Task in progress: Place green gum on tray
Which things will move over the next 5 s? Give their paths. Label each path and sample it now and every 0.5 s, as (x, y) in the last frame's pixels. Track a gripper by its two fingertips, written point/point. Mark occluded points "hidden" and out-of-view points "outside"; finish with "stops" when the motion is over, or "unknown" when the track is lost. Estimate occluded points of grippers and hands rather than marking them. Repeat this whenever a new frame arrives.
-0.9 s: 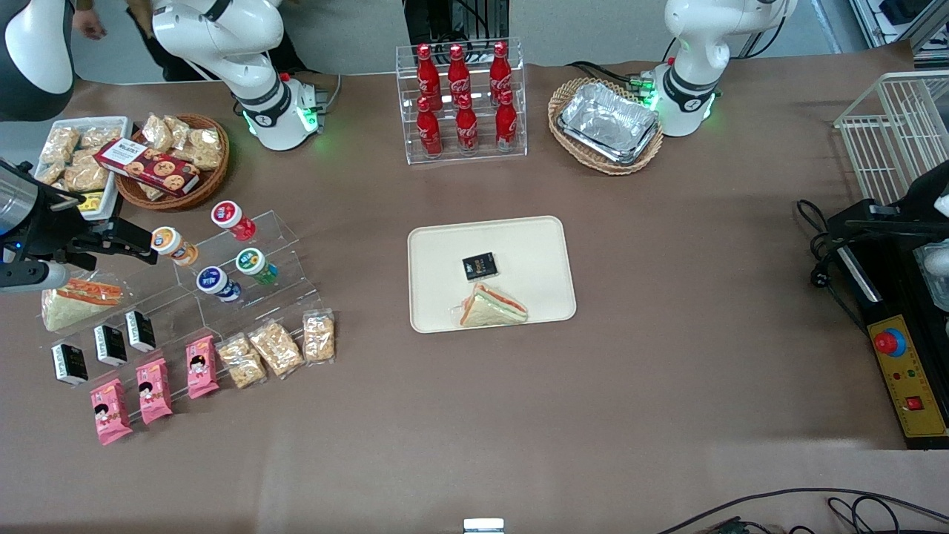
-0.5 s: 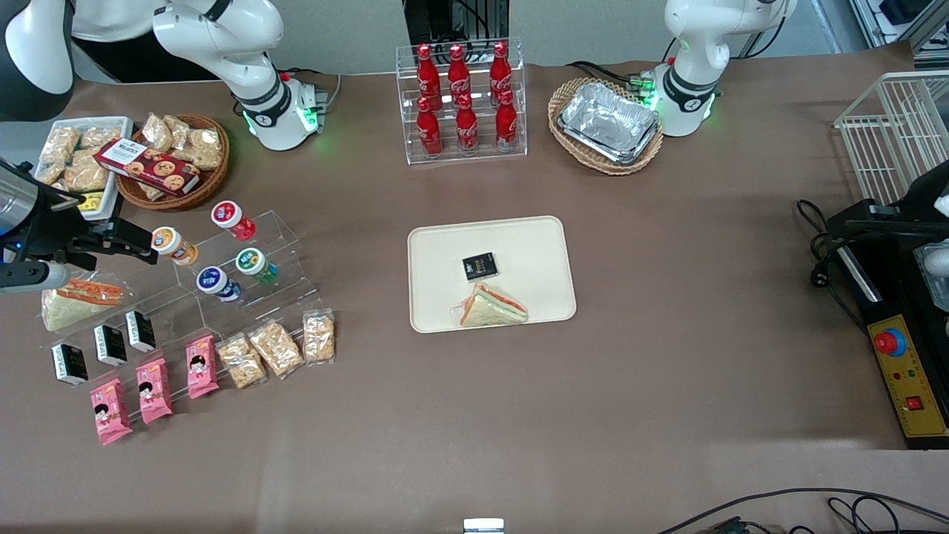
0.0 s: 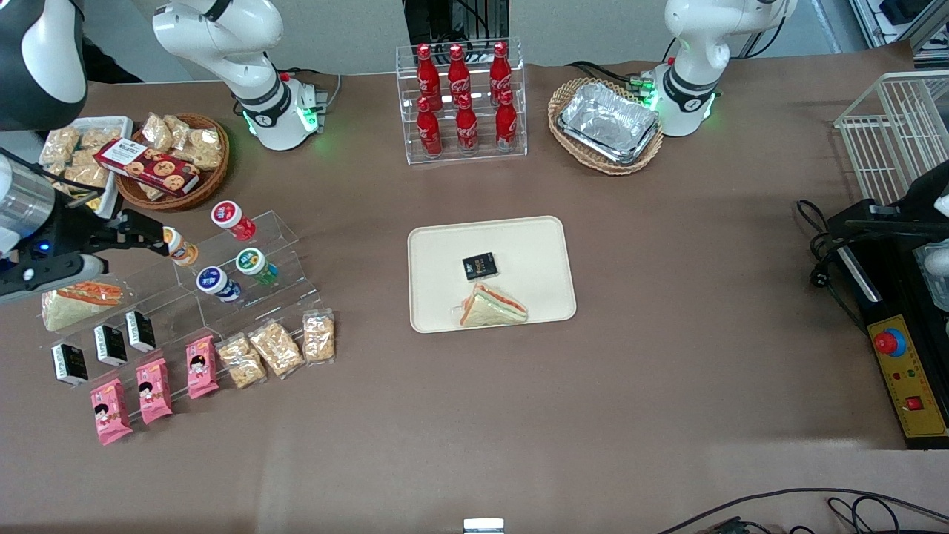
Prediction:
green gum bottle: (257, 266) (257, 266) (257, 266) (257, 266) (257, 266) (257, 266) (257, 266) (259, 267) (258, 267) (228, 263) (193, 230)
gripper: (111, 267)/(166, 251) (147, 259)/(197, 240) (189, 250)/(234, 232) (207, 253)/(249, 236) (218, 259)/(260, 243) (228, 265)/(268, 250) (235, 267)/(274, 254) (248, 267)/(274, 259) (249, 269)/(270, 262) (213, 261)/(238, 254) (171, 227)/(201, 219)

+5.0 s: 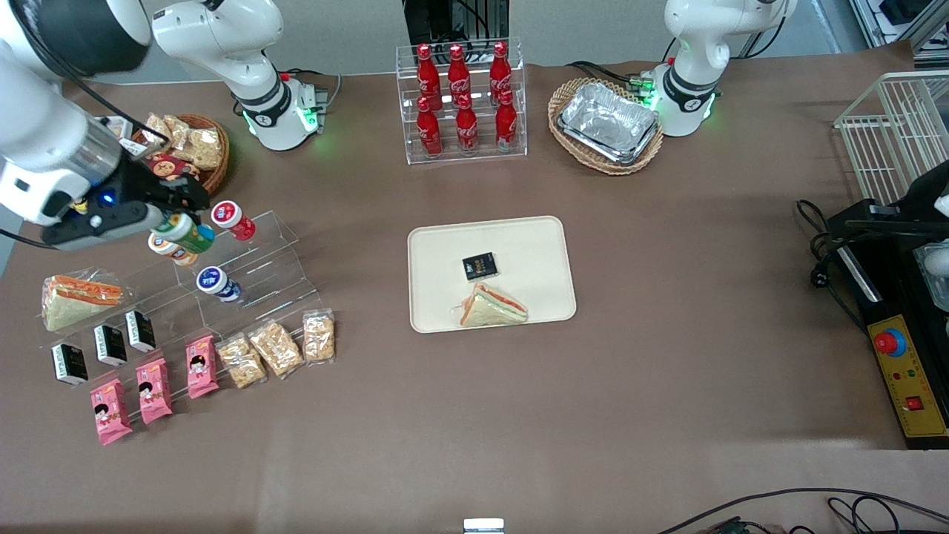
green gum bottle: (185, 231) (296, 206) (369, 215) (418, 245) (434, 249) stops
gripper: (172, 229)/(202, 221) (281, 192)/(310, 191) (369, 217)/(394, 221) (407, 236)/(428, 241) (428, 242)/(446, 248) (423, 244)/(449, 253) (419, 242)/(453, 254) (411, 237)/(451, 248) (354, 219)/(408, 221) (202, 247)/(263, 248) (106, 279)/(168, 271)

